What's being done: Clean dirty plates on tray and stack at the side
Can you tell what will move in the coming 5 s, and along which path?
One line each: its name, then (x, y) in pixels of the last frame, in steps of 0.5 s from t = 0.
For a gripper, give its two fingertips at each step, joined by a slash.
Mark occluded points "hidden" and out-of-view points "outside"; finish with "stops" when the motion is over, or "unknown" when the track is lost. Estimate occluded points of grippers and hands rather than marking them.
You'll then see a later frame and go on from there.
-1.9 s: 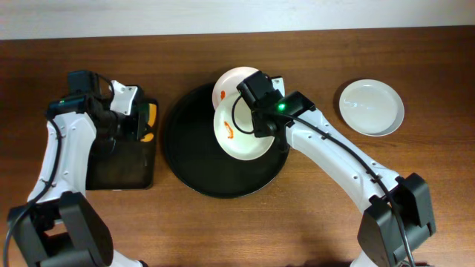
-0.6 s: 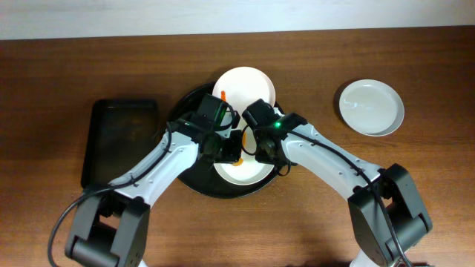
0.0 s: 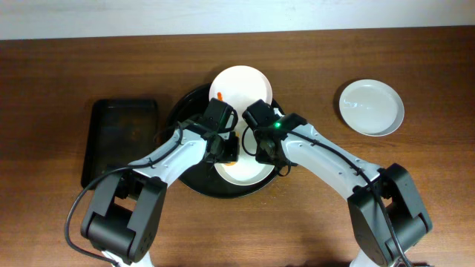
cream plate: (243, 154) (243, 154) (243, 154) (244, 154) (246, 158) (248, 159) (248, 158) (256, 147) (261, 138) (270, 132) (323, 91)
green and yellow sponge: (232, 149) (228, 145) (226, 142) (199, 108) (202, 126) (236, 139) (235, 148) (179, 129) (155, 124) stops
robot's left gripper: (232, 155)/(233, 155) (225, 149)/(226, 149) (223, 142)/(223, 142) (195, 113)/(195, 112) (202, 139)/(202, 139) (236, 147)/(237, 147) (225, 147)/(226, 147) (182, 120)/(182, 120) (152, 129)/(152, 128) (152, 132)/(152, 132) (161, 137)/(161, 136)
robot's right gripper: (277, 157)/(277, 157) (277, 157)/(277, 157) (277, 156)/(277, 157) (278, 156)/(278, 156) (279, 156)/(279, 156) (280, 156)/(280, 156) (280, 156)/(280, 156) (281, 147)/(281, 147) (285, 113)/(285, 113) (267, 105)/(267, 105) (337, 79)/(338, 79)

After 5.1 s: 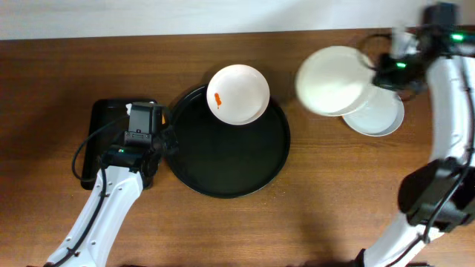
cream plate: (335, 81) (356, 94) (372, 105) stops
pale pink plate: (238, 94) (238, 94) (238, 94) (238, 94) (238, 94) (238, 94) (237, 102) (244, 124) (233, 133) stops
green and yellow sponge: (158, 125) (158, 125) (151, 126) (113, 131) (119, 141) (124, 152) (125, 154) (126, 154) (131, 149) stops
robot's left gripper: (161, 137)/(162, 137) (162, 139)/(162, 139) (162, 139)/(162, 139) (117, 143)/(118, 143) (105, 156)/(138, 145) (105, 155)/(138, 144) (105, 155)/(138, 144) (112, 157)/(144, 146) (114, 148)/(139, 139) (130, 139)/(130, 139) (116, 154)/(138, 144)
robot's right gripper: (373, 81)/(374, 81) (391, 111)/(391, 111) (395, 114)/(412, 124) (303, 81)/(327, 80) (261, 86)/(288, 81) (253, 91)/(274, 85) (264, 89)/(264, 89) (266, 110)/(266, 110) (262, 115)/(262, 115) stops

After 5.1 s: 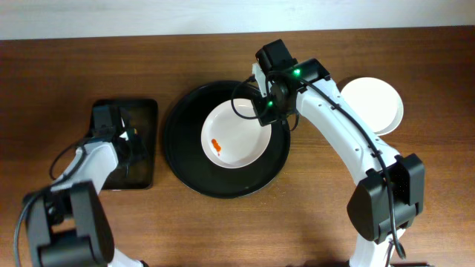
green and yellow sponge: (128, 145) (123, 156) (126, 153) (135, 139) (153, 128) (201, 130) (227, 133) (223, 135) (221, 134) (220, 133) (217, 132)
robot's left gripper: (121, 159)/(142, 150) (97, 155)/(127, 143) (123, 152)/(124, 152) (123, 125)/(123, 125) (161, 120)/(161, 120) (229, 120)/(229, 120) (233, 133)/(233, 133) (225, 131)/(225, 131) (224, 131)/(224, 131) (224, 131)/(224, 131) (216, 130)/(216, 130)
robot's right gripper: (264, 115)/(264, 115) (264, 115)/(264, 114) (263, 112)/(263, 112) (268, 131)/(268, 131) (267, 132)/(267, 132) (262, 134)/(262, 134) (262, 135)/(262, 135) (262, 135)/(262, 135) (261, 129)/(261, 129) (258, 137)/(258, 137) (258, 136)/(258, 136)

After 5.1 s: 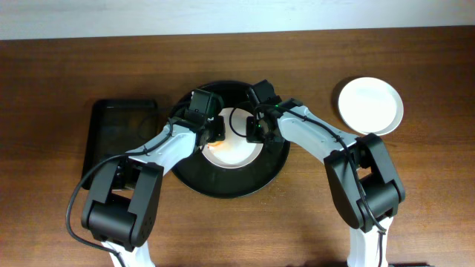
green and yellow sponge: (216, 132) (215, 133) (216, 137) (217, 140) (214, 137) (210, 125) (215, 122) (221, 128) (220, 125) (223, 129) (225, 125)
robot's left gripper: (214, 130)/(214, 130) (204, 127)/(204, 127) (204, 125)/(204, 125) (216, 141)/(216, 141) (205, 134)/(205, 134) (177, 117)/(177, 117) (214, 119)/(214, 119) (207, 127)/(207, 127) (165, 98)/(165, 98) (222, 124)/(222, 124) (208, 120)/(208, 120)

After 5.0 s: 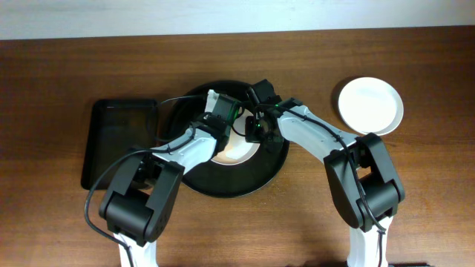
pale pink plate: (229, 134) (232, 134) (236, 135) (239, 131) (245, 107) (275, 97) (321, 95) (367, 93) (371, 105) stops
green and yellow sponge: (225, 125) (160, 79) (148, 110) (139, 135) (142, 137) stops
robot's left gripper: (207, 119)/(207, 119) (154, 86)/(154, 86) (134, 129)/(134, 129) (134, 130)/(136, 130) (126, 134)/(144, 128) (117, 137)/(153, 126) stops
robot's right gripper: (257, 137)/(257, 137) (258, 137)/(261, 137) (263, 136)/(280, 133) (273, 124)/(273, 124) (259, 88)/(259, 88) (252, 79)/(252, 79) (319, 68)/(319, 68) (403, 99)/(403, 99) (395, 97)/(422, 112) (354, 80)/(388, 87) (406, 69)/(469, 64)

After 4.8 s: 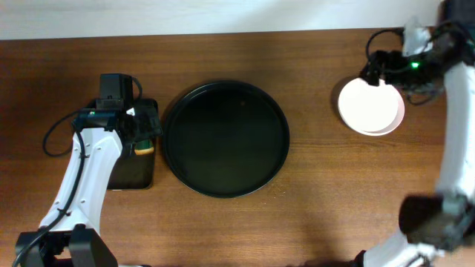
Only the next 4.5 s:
robot's left gripper: (117, 137)/(153, 126) (117, 138)/(153, 126) (117, 138)/(153, 127) (117, 138)/(154, 127) (116, 137)/(153, 126) (91, 192)/(134, 177) (106, 161)/(146, 157) (118, 173)/(155, 167) stops
robot's right gripper: (365, 71)/(402, 76) (405, 151)/outside (341, 157)/(383, 151) (334, 163)/(372, 160) stops

